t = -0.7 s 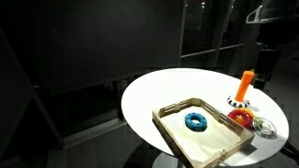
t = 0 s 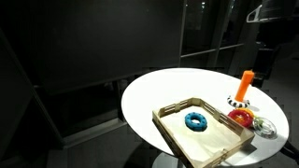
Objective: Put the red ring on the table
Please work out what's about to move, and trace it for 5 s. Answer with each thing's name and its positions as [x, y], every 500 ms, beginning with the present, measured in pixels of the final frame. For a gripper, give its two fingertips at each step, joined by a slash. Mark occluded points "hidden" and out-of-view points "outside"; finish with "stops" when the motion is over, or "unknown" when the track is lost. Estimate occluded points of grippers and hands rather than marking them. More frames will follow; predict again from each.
gripper: [266, 80]/[258, 87] [260, 69]/[247, 75] [262, 68]/[245, 74] [262, 69]/[245, 76] [266, 85]/[249, 92] [271, 100]/[255, 108] [263, 102]/[249, 112] [255, 103]/[241, 113] [253, 106]/[239, 115] [249, 111]/[241, 116] [245, 110]/[241, 113]

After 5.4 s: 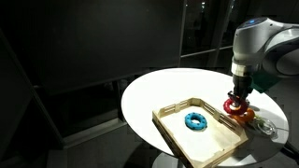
red ring: [235, 106] [228, 104] [222, 104] [220, 104] [212, 106] [204, 110] [196, 114] stops
gripper: [243, 102]/[238, 105] [234, 100]/[229, 102] [231, 102]/[225, 104] [230, 102]/[225, 104] [218, 104]/[213, 106] [207, 109]/[202, 111] [203, 113]/[198, 114] [205, 113]/[196, 114] [210, 108]/[194, 110] [224, 101]/[208, 106] [241, 92]/[226, 99]

